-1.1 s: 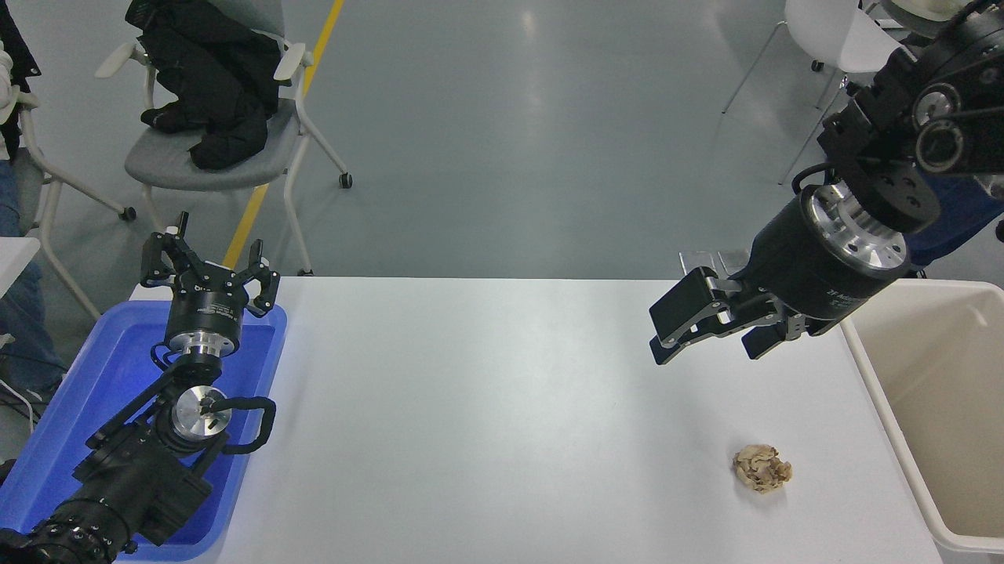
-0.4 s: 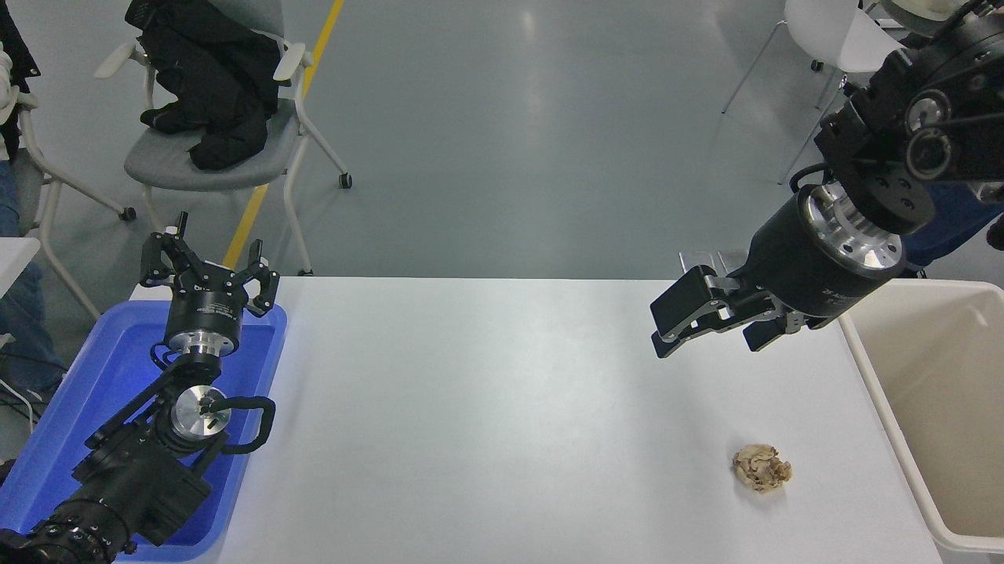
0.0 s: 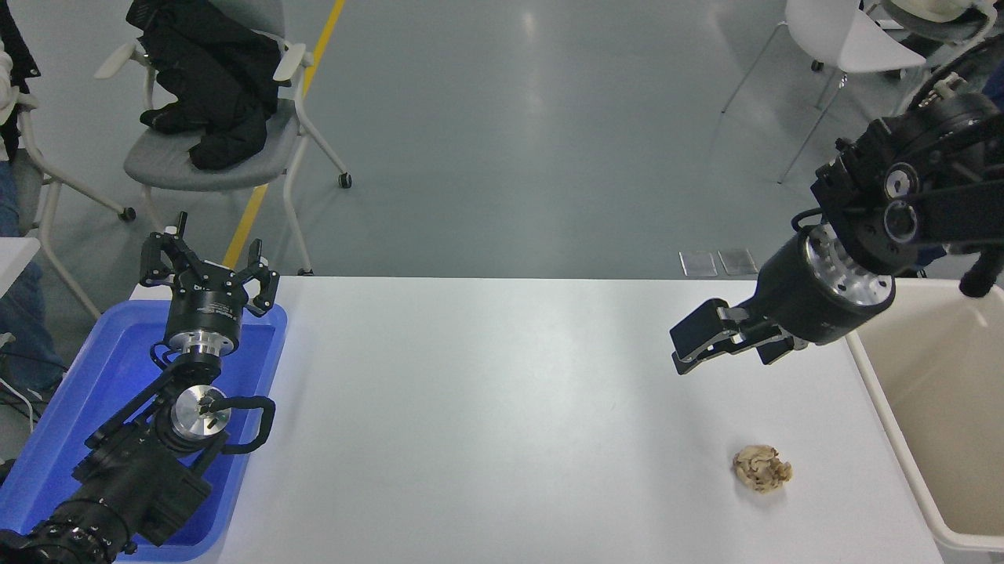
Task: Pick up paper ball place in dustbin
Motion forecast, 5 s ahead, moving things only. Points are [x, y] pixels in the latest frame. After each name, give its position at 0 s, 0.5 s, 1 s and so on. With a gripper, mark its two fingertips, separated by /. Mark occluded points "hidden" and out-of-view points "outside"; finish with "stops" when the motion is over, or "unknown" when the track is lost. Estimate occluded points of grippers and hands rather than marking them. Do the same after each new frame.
crumpled brown paper ball: [762, 468] [762, 468] [762, 468] [762, 468] [762, 470] [780, 454] [825, 407] [893, 335] [952, 307] [999, 293] hidden
robot's right gripper: [687, 366]/[764, 357] [725, 409]/[789, 399] [742, 448]/[800, 435] [743, 467]/[800, 457] [744, 468]/[785, 462] [756, 461]/[756, 461] [817, 405]/[817, 405] [891, 332]/[891, 332] [930, 312]/[930, 312] outside outside

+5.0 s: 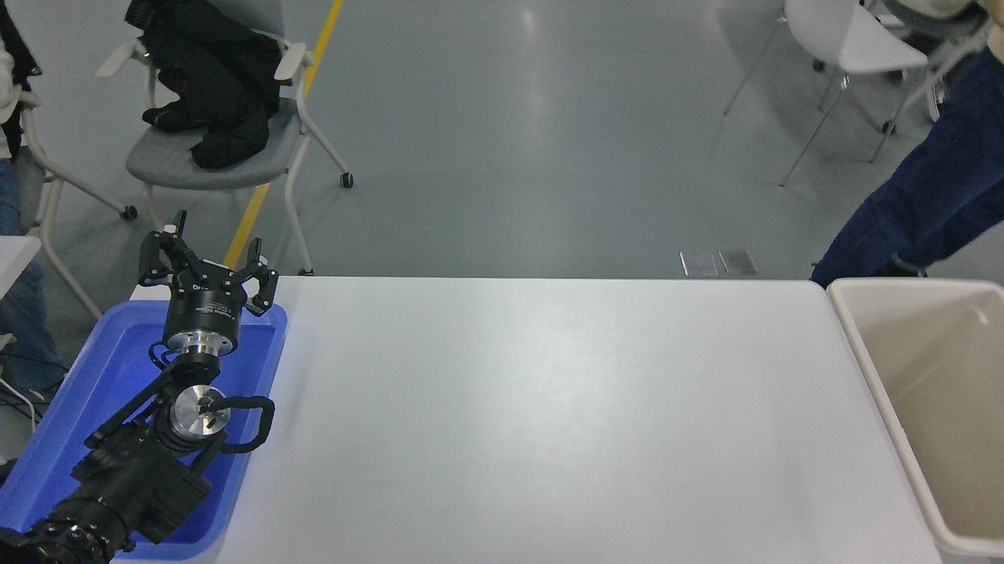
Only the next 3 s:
crumpled brown paper ball: hidden [969, 396] [946, 409] hidden hidden hidden hidden
robot's right gripper: outside [951, 387]/[982, 394] [924, 380]/[995, 403] [916, 303]/[969, 342] [828, 200]/[809, 257] [785, 182]/[728, 225] [794, 217]/[732, 253]

